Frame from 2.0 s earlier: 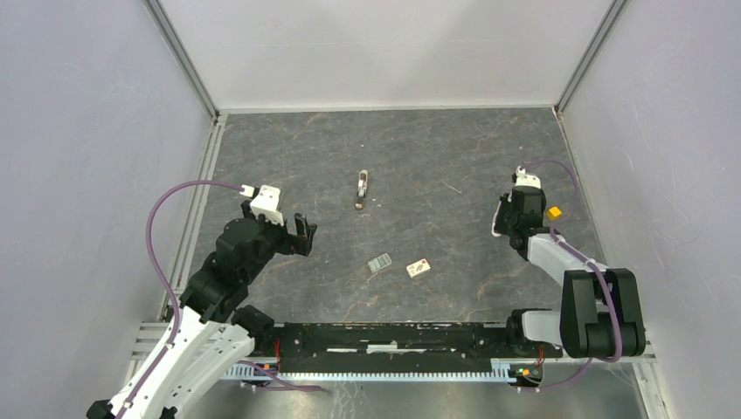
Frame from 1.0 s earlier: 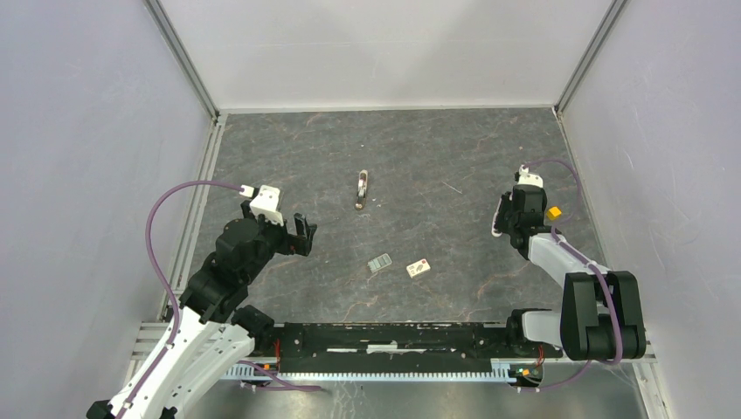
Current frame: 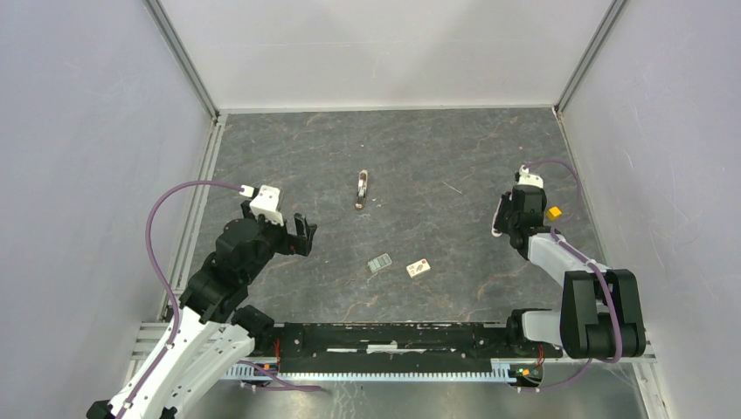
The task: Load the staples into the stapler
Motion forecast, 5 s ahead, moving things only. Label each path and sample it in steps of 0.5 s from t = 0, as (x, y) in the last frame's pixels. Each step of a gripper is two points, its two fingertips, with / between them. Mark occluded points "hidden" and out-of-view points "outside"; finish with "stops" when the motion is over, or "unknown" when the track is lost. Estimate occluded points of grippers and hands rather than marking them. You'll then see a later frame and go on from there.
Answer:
white stapler: (499, 215) (499, 215) (499, 215) (499, 215) (499, 215) (499, 215) (499, 215) (499, 215) (499, 215) (499, 215) (483, 214)
robot's right gripper: (500, 218)/(503, 218) (499, 219)/(502, 220) (499, 219)/(504, 220) (498, 209)/(508, 211) (499, 213)/(510, 215) (507, 211)/(519, 214) (504, 212)/(516, 215) (503, 215)/(515, 218) (502, 217)/(514, 220) (497, 222)/(509, 224) (495, 226)/(502, 227)

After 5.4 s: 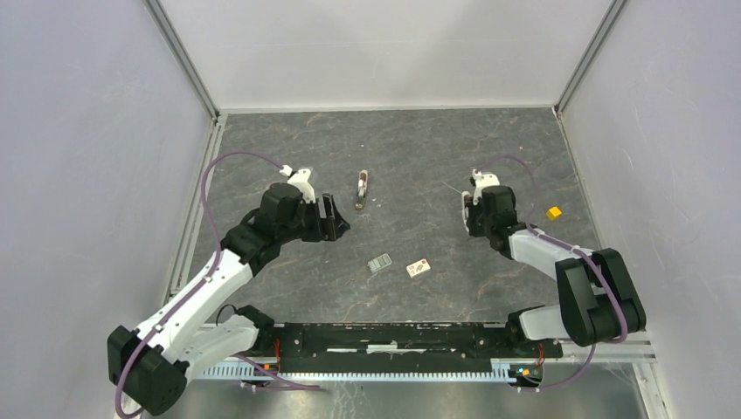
white stapler: (468, 213) (426, 221) (413, 227) (414, 230) (415, 232) (416, 232) (417, 231) (417, 231) (418, 231) (418, 231) hidden
robot's left gripper: (325, 225)/(348, 225) (349, 217)/(366, 214) (379, 214)/(389, 212) (399, 218)/(405, 217) (407, 220)/(413, 219) (407, 219)/(414, 218) (408, 220)/(415, 219) (408, 222)/(413, 221) (395, 210)/(409, 209) (342, 208)/(366, 206) (318, 233)/(341, 234)
robot's right gripper: (469, 222)/(471, 221) (432, 229)/(434, 228) (419, 235)/(421, 234) (418, 234)/(420, 233) (417, 235)/(421, 232) (417, 232)/(427, 224) (420, 229)/(426, 225) (420, 232)/(425, 229) (418, 229)/(428, 222) (409, 236)/(423, 225) (385, 249)/(391, 244)

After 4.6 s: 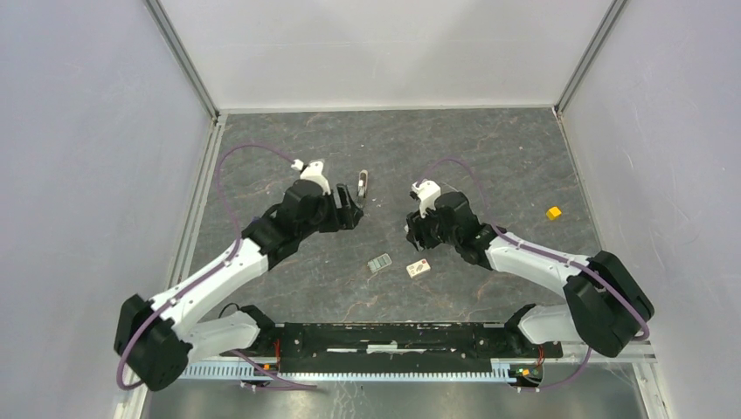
robot's left gripper: (337, 214)/(361, 212) (313, 230)/(337, 233) (284, 223)/(313, 229) (279, 222)/(309, 228) stops
robot's right gripper: (407, 237)/(420, 227) (380, 250)/(386, 245) (371, 256)/(376, 252) (375, 260)/(380, 256) (380, 257)/(384, 254) (376, 255)/(381, 251) (374, 262)/(384, 253) stops

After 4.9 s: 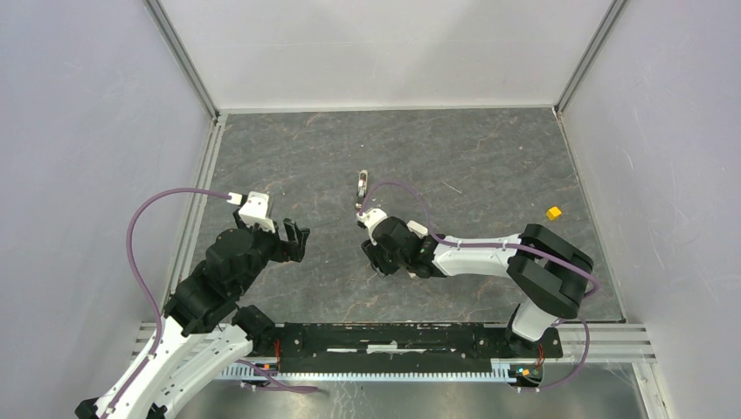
robot's left gripper: (277, 222)/(308, 228) (277, 222)/(308, 228) (277, 222)/(308, 228) (277, 222)/(308, 228) (277, 222)/(308, 228) (277, 222)/(308, 228) (277, 222)/(308, 228) (277, 222)/(308, 228) (288, 226)/(314, 231) (338, 253)/(356, 260) (362, 262)/(384, 273)
robot's right gripper: (373, 265)/(382, 257) (363, 265)/(371, 258) (376, 259)/(383, 253) (380, 262)/(385, 256) (379, 260)/(383, 255) (379, 260)/(384, 255) (378, 261)/(382, 256) (376, 261)/(379, 258) (371, 257)/(374, 253) (380, 244)/(385, 239) (393, 237)/(400, 232)

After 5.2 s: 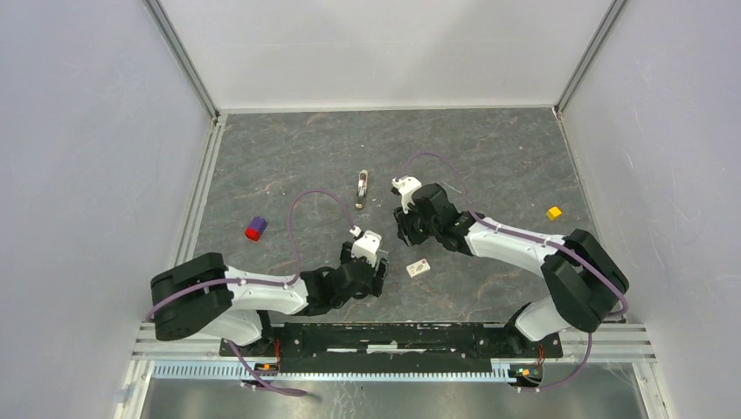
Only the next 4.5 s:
robot's left gripper: (363, 262)/(385, 272) (371, 260)/(389, 267) (382, 265)/(391, 271) (370, 262)/(388, 275) (332, 241)/(355, 245) (322, 237)/(344, 235) (331, 245)/(350, 242) (330, 246)/(349, 244) stops
robot's right gripper: (399, 234)/(406, 229) (410, 229)/(417, 224) (411, 232)/(418, 228) (405, 240)/(411, 236) (383, 262)/(390, 253) (378, 271)/(387, 258) (380, 276)/(390, 262) (379, 278)/(388, 264) (376, 278)/(385, 265) (368, 276)/(376, 265)

